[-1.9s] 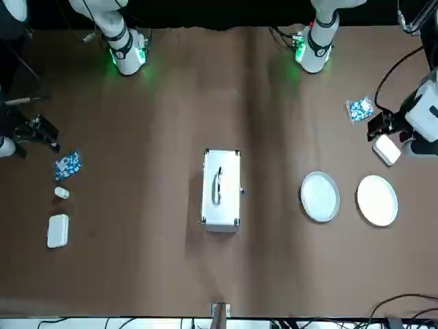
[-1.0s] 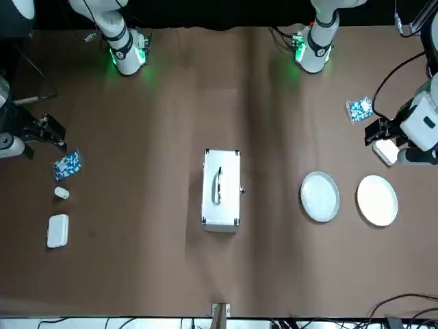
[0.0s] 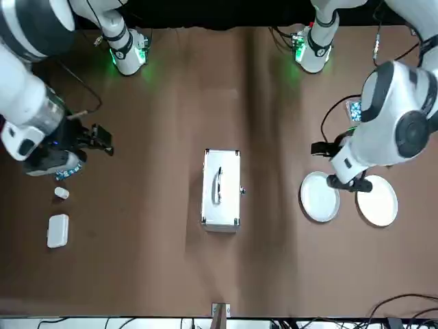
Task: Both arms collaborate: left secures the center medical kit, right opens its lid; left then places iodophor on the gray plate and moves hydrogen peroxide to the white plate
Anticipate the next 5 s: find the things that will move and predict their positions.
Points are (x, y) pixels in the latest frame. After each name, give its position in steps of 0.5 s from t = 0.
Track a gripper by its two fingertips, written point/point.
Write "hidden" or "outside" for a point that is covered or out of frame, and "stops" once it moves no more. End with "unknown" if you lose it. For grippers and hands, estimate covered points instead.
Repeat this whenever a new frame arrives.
left gripper: (112, 154)/(109, 149) (151, 167)/(146, 161) (187, 178)/(181, 172) (202, 179)/(203, 174) (214, 180)/(220, 176) (214, 181)/(222, 178) (214, 182)/(224, 179) stops
right gripper: (312, 154)/(313, 147) (300, 168)/(306, 157) (287, 183)/(296, 167) (274, 196)/(280, 173) (263, 206)/(266, 178) (255, 207)/(257, 180) (247, 209)/(248, 182) (243, 206)/(244, 182) (241, 203)/(241, 181) (240, 198)/(241, 185) (241, 193)/(242, 188)

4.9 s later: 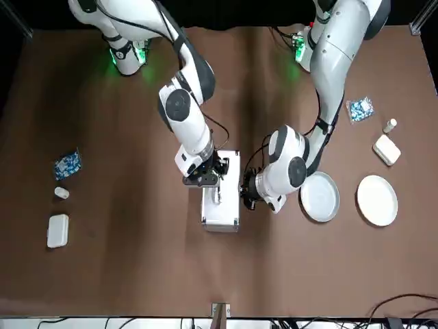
silver medical kit lid with handle: (221, 187) (221, 187) (221, 187) (221, 187) (221, 187) (219, 186) (218, 185) (216, 184) (212, 183) (203, 180) (196, 179)
left gripper: (215, 184)/(223, 181) (217, 184)/(222, 182) (217, 184)/(221, 183) (217, 184)/(220, 184) (217, 184)/(220, 184) (215, 183)/(218, 182) (212, 182)/(215, 181) (208, 180)/(212, 179) (203, 178)/(207, 177) (194, 176)/(197, 174) (187, 175)/(189, 172)

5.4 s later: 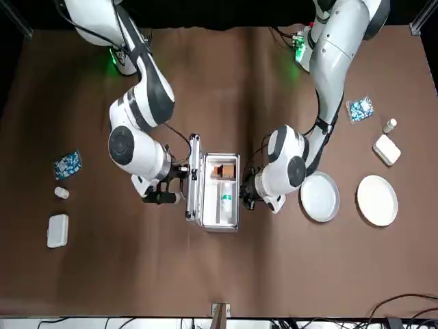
left gripper: (184, 175)/(185, 172) (173, 198)/(173, 191) (156, 208)/(156, 201) (129, 214)/(128, 206) (89, 191)/(87, 185) (53, 159)/(50, 154) (40, 145)/(38, 140) (41, 143)/(39, 138) stops
right gripper: (241, 193)/(242, 188) (241, 193)/(242, 188) (240, 199)/(241, 184) (250, 208)/(250, 181) (251, 201)/(250, 172) (238, 184)/(237, 160) (226, 176)/(226, 157) (223, 179)/(223, 159) (221, 180)/(222, 161) stops

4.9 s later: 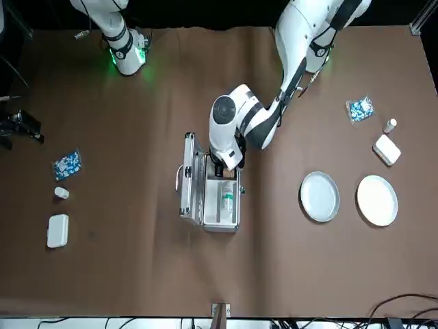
brown iodophor bottle with orange cap: (225, 171) (225, 171) (225, 171) (225, 171) (224, 169) (224, 170) (226, 172) (241, 180) (265, 186) (296, 192) (316, 192)
left gripper: (43, 142)/(41, 137) (44, 142)/(42, 137) (51, 145)/(49, 140) (51, 145)/(49, 140) (51, 145)/(49, 140) (51, 145)/(49, 140) (51, 145)/(49, 140) (51, 145)/(49, 140) (52, 145)/(50, 140) stops
right gripper: (220, 177)/(220, 164) (220, 177)/(220, 164) (220, 178)/(220, 164) (219, 178)/(220, 165) (217, 177)/(218, 164) (217, 177)/(218, 165) (220, 181)/(221, 168) (236, 187)/(235, 175) (260, 193)/(260, 180) (291, 198)/(293, 184) (312, 198)/(315, 184)

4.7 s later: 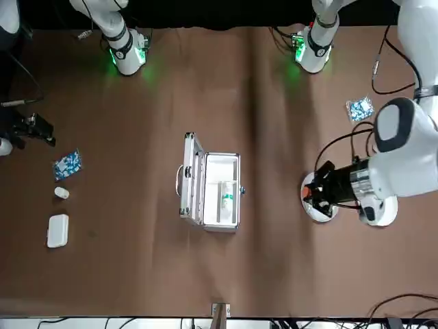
brown iodophor bottle with orange cap: (311, 194) (320, 191) (327, 190) (334, 189) (341, 191) (337, 190) (334, 190) (330, 189) (326, 190) (323, 192) (322, 192)
right gripper: (306, 200)/(309, 186) (317, 196)/(320, 182) (325, 194)/(328, 181) (332, 194)/(334, 180) (339, 195)/(342, 182) (337, 194)/(340, 181) (335, 193)/(338, 181) (332, 192)/(335, 181) (328, 193)/(331, 181) (325, 194)/(328, 182) (323, 197)/(325, 181)

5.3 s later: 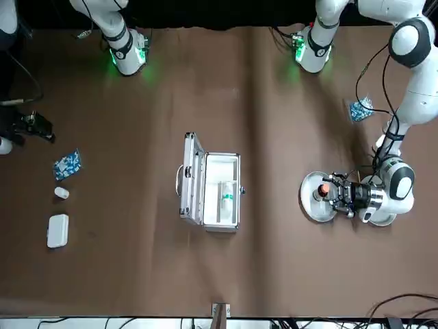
left gripper: (54, 142)/(52, 137) (43, 130)/(41, 125) (40, 125)/(38, 120) (39, 124)/(36, 119) (38, 124)/(36, 119) (38, 123)/(36, 119) (35, 123)/(33, 118) (35, 123)/(33, 118) (36, 124)/(34, 119) (37, 128)/(35, 122) (38, 131)/(36, 125)
right gripper: (322, 200)/(323, 179) (330, 206)/(330, 178) (329, 206)/(333, 175) (304, 202)/(309, 170) (265, 192)/(275, 164) (248, 184)/(264, 164) (237, 187)/(257, 175) (226, 184)/(247, 178) (220, 181)/(240, 180) (219, 182)/(238, 182) (218, 182)/(237, 183)

